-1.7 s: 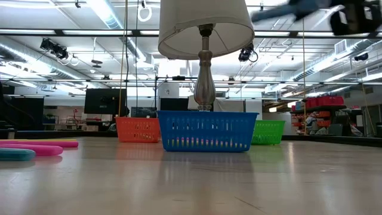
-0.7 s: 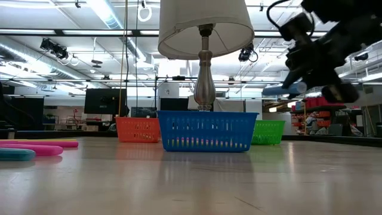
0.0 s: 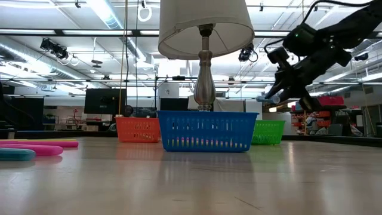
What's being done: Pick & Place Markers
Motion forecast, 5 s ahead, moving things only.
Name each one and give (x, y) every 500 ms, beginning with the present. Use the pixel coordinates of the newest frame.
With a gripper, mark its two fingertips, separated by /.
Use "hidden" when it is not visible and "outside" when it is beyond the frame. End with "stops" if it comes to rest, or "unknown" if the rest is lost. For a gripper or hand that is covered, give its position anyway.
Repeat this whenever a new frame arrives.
light blue marker: (268, 99) (265, 113) hidden hidden hidden hidden hidden hidden hidden hidden hidden
robot's left gripper: outside outside outside outside outside outside outside outside outside outside (87, 25)/outside
robot's right gripper: (266, 99)/(268, 102) (264, 115)/(266, 117) (256, 118)/(258, 120) (254, 115)/(260, 123) (248, 96)/(253, 105) (267, 54)/(267, 63) outside/(275, 2) outside outside outside outside

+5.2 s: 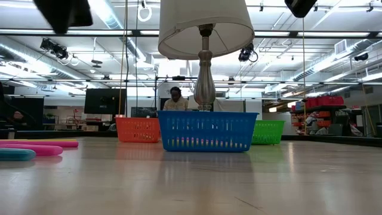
robot's left gripper: (61, 32)/outside (42, 70)/(17, 54) (48, 104)/(29, 98) (44, 111)/(24, 106) (37, 111)/(19, 104) (32, 111)/(29, 103) (22, 109)/(55, 100) (72, 90)/(112, 74) (113, 88)/(146, 74) (65, 163)/(114, 150) (53, 156)/(108, 147)

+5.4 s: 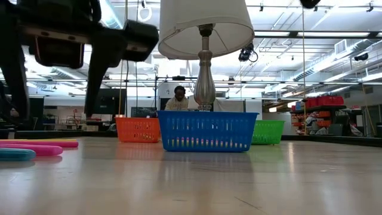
robot's left gripper: (24, 119)/(86, 117) (12, 111)/(76, 111) (19, 111)/(81, 110) (26, 111)/(86, 110) (26, 110)/(86, 110) (64, 107)/(115, 106) (97, 105)/(139, 106) (149, 105)/(176, 103) (110, 97)/(141, 102) (30, 86)/(73, 99) (11, 76)/(61, 94)
robot's right gripper: outside outside outside outside (343, 5)/(331, 16) stops

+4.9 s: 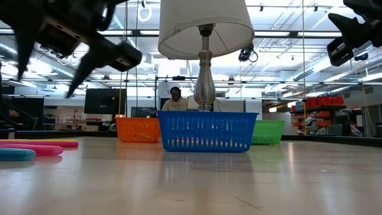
robot's left gripper: (19, 81)/(66, 97) (3, 71)/(56, 92) (22, 70)/(73, 90) (55, 87)/(96, 98) (72, 93)/(104, 103) (71, 101)/(98, 108) (54, 98)/(83, 106) (52, 100)/(74, 108) (37, 110)/(63, 119) (13, 145)/(45, 150) (23, 159)/(42, 160)

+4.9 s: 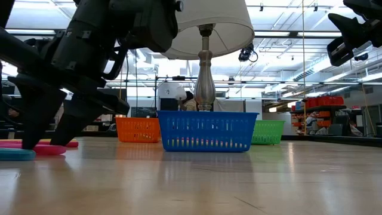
pink marker: (33, 149) (36, 148) (65, 127) (90, 96) (88, 88) (80, 80) (73, 73) (69, 73) (59, 74) (53, 73) (56, 70)
robot's left gripper: (18, 158)/(44, 160) (32, 158)/(40, 159) (60, 130)/(66, 130) (101, 93)/(105, 93) (84, 85)/(90, 84) (73, 76)/(80, 75) (68, 74)/(76, 71) (72, 71)/(79, 69) (58, 75)/(66, 73) (45, 73)/(54, 71) (52, 70)/(58, 68)

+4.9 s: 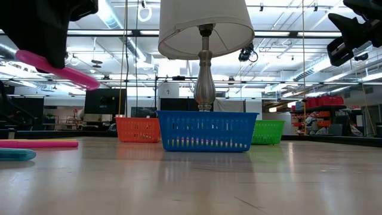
pink marker: (57, 69) (52, 74) (69, 78) (93, 82) (114, 93) (127, 100) (134, 115) hidden hidden hidden hidden
robot's left gripper: (50, 70)/(57, 68) (31, 81)/(37, 80) (82, 56)/(88, 55) (92, 69)/(97, 68) (108, 100)/(112, 98) (127, 102)/(130, 100) (133, 116)/(136, 114) (138, 122)/(141, 121) (136, 123)/(148, 117) (145, 118)/(158, 111) (136, 101)/(149, 95)

